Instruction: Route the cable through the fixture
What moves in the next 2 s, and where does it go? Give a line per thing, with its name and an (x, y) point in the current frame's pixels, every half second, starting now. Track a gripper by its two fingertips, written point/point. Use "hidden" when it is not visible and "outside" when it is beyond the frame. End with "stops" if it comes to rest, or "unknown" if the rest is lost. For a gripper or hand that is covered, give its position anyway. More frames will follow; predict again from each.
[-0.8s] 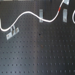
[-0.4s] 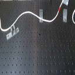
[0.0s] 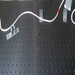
robot gripper: outside outside (64, 7)/(64, 5) (63, 8)/(62, 6) (62, 11)/(61, 8)

